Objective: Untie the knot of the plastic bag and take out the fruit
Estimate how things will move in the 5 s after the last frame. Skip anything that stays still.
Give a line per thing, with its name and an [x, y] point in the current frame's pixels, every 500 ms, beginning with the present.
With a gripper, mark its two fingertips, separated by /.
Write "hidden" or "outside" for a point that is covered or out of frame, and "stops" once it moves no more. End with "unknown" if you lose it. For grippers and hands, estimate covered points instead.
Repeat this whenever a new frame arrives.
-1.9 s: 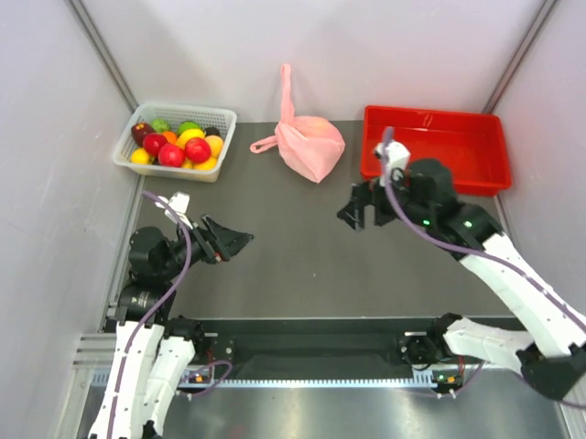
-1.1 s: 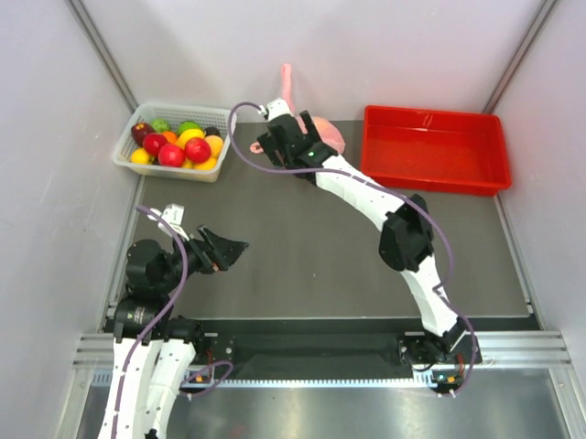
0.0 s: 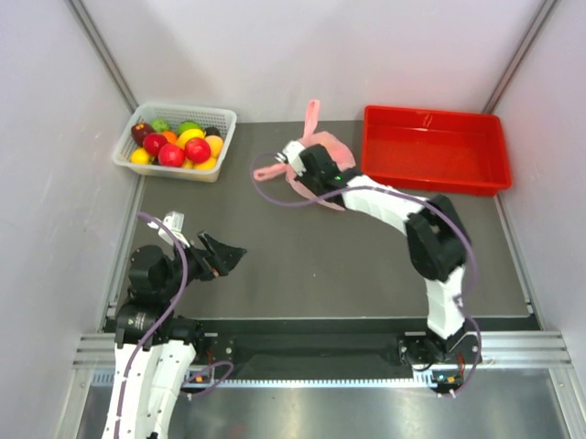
pink plastic bag: [318, 167] [325, 188] [326, 185] [327, 183] [324, 190] [319, 213] [322, 227] [325, 230] [323, 230] [305, 226] [302, 234]
robot's left gripper: [225, 253]/[245, 248] [227, 254]/[246, 250] [227, 254]/[246, 250] [224, 255]/[244, 251] [222, 258]/[243, 253] [230, 250]/[248, 243] [267, 241]/[287, 232] [286, 240]/[305, 227] [302, 230]/[302, 230] [262, 218]/[262, 218] [257, 230]/[257, 230]
robot's right gripper: [318, 181]/[318, 181] [336, 194]/[358, 175] [297, 186]/[327, 168] [288, 195]/[316, 183] [319, 210]/[319, 210] [328, 216]/[328, 216] [330, 241]/[330, 241] [330, 245]/[330, 245] [331, 242]/[331, 242] [366, 232]/[369, 230] [337, 238]/[367, 220]

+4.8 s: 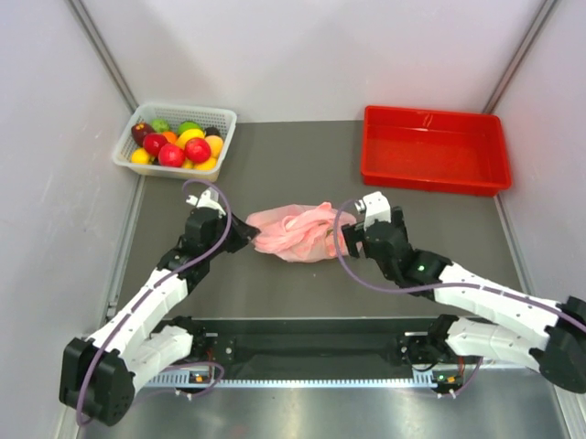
pink plastic bag: [301, 233] [302, 234] [302, 231] [310, 229] [311, 229] [305, 204] [300, 213] [296, 220] [298, 222] stops
robot's left gripper: [257, 230]/[257, 230] [259, 231]/[259, 231] [261, 231]/[261, 231] [252, 228]/[252, 228] [254, 224]/[254, 224] [249, 167]/[249, 167] [254, 238]/[254, 238] [238, 234]/[255, 235] [280, 208]/[307, 216] [296, 200]/[322, 214] [291, 199]/[291, 199]
robot's right gripper: [352, 236]/[384, 224] [320, 231]/[347, 208] [330, 205]/[363, 197] [376, 199]/[409, 206] [379, 207]/[379, 207] [357, 172]/[357, 172] [355, 185]/[355, 185] [354, 199]/[357, 198] [347, 210]/[353, 209] [344, 214]/[351, 211] [357, 216]/[357, 216]

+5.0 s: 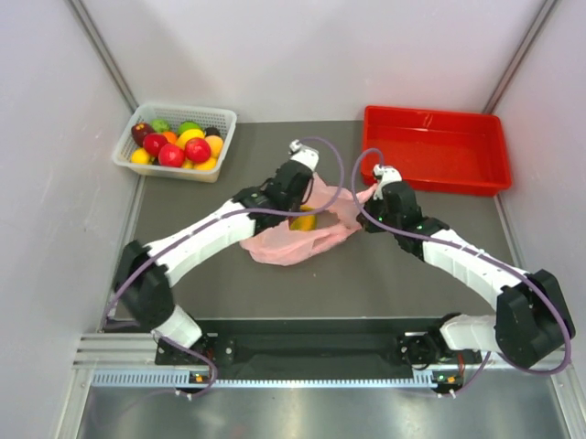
pink plastic bag: [303, 223] [294, 206] [294, 173] [296, 185] [299, 187] [299, 187] [303, 189] [299, 210] [296, 219] stops
red apple: hidden hidden hidden [292, 192] [296, 194] [299, 198] [300, 197] [299, 216] [295, 223] stops
orange-green mango: [303, 220] hidden [289, 162] hidden [317, 193] [315, 195] [317, 195] [320, 209] [319, 217] [317, 218] hidden
robot's left gripper: [289, 195]/[289, 195] [264, 153]/[264, 153] [257, 110]/[257, 110] [281, 183]/[281, 183] [289, 180]/[289, 180] [292, 183]/[292, 183] [296, 180]/[296, 180] [304, 188]/[304, 188] [300, 193]/[300, 193] [298, 198]/[298, 198] [294, 195]/[294, 195]
robot's right gripper: [359, 217]/[359, 217] [358, 202]/[358, 202] [343, 188]/[347, 188] [343, 208]/[367, 205] [329, 246]/[352, 228] [318, 244]/[342, 220] [306, 247]/[306, 247] [250, 278]/[250, 278] [263, 310]/[272, 279] [295, 266]/[319, 244] [283, 235]/[309, 222]

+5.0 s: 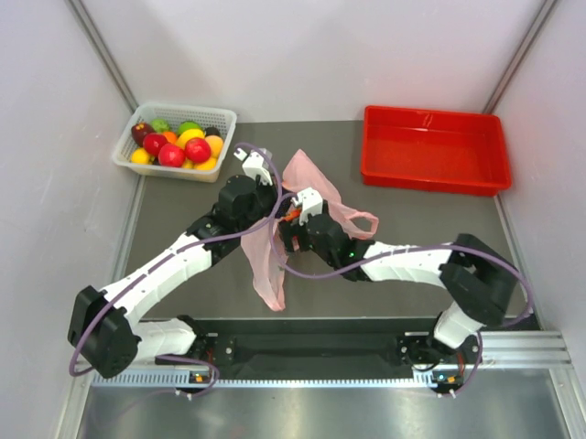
red apple: [294, 224] [290, 229] [294, 232] [307, 242] [319, 253] hidden hidden hidden [380, 163] [386, 162] [388, 163]
robot's right gripper: [282, 233]/[307, 220] [274, 223]/[302, 213] [280, 223]/[301, 217] [296, 240]/[315, 233] [316, 250]/[330, 233] [371, 151]/[395, 152] [376, 149]/[397, 151] [364, 146]/[392, 148] [373, 157]/[406, 155] [324, 270]/[343, 245] [302, 238]/[328, 221]

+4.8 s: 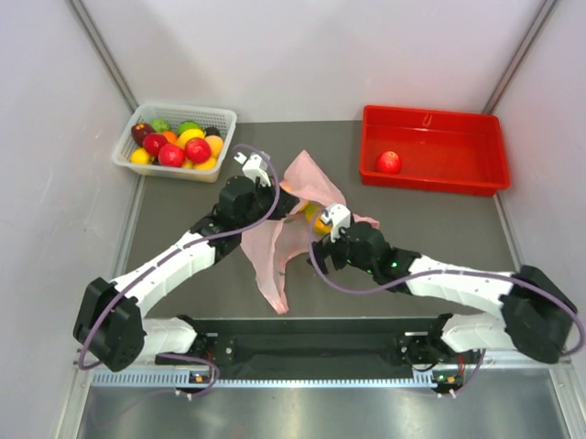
red apple: [388, 163] [387, 162] [386, 162] [385, 162] hidden hidden [385, 162] [375, 165] stops
orange-green mango: [319, 219] [317, 218] [320, 223] [316, 240] [352, 195] [402, 156] [417, 156] [398, 162] stops
robot's right gripper: [308, 258]/[332, 238] [303, 217]/[331, 205] [313, 221]/[327, 215] [317, 235]/[327, 225] [331, 227]/[339, 215] [418, 140]/[434, 146] [412, 150]/[425, 155] [387, 153]/[400, 156] [392, 149]/[419, 156] [355, 235]/[375, 221] [317, 263]/[317, 263]

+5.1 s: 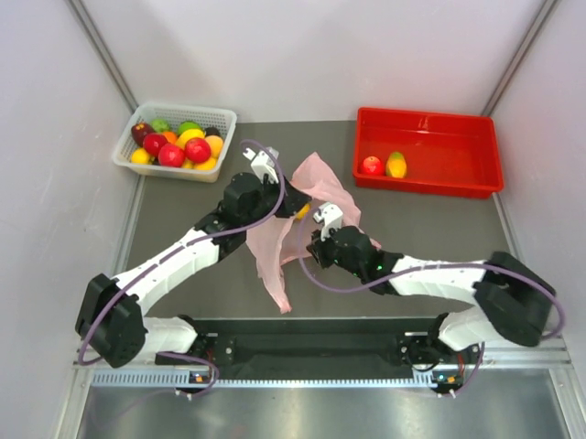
pink plastic bag: [299, 224] [299, 224] [303, 226] [297, 228] [295, 229] [295, 229] [293, 225] [299, 220] [299, 220] [299, 232] [297, 243]
yellow fruit: [299, 209] [299, 208] [300, 204] hidden hidden [293, 205] [289, 205] [292, 207] [294, 209] [289, 229] [283, 246]
robot's left gripper: [310, 197]/[310, 197] [308, 198]/[308, 198] [308, 198]/[308, 198] [296, 212]/[296, 212] [293, 226]/[293, 226] [265, 215]/[284, 213] [232, 202]/[264, 196] [257, 211]/[277, 212] [280, 202]/[280, 202] [285, 219]/[285, 219] [272, 241]/[272, 241]
robot's right gripper: [308, 246]/[310, 245] [287, 218]/[313, 209] [287, 211]/[316, 203] [276, 215]/[303, 205] [293, 217]/[303, 214] [305, 240]/[310, 237] [297, 257]/[308, 247] [299, 261]/[310, 251] [312, 251]/[326, 244] [310, 247]/[330, 240] [301, 248]/[326, 235]

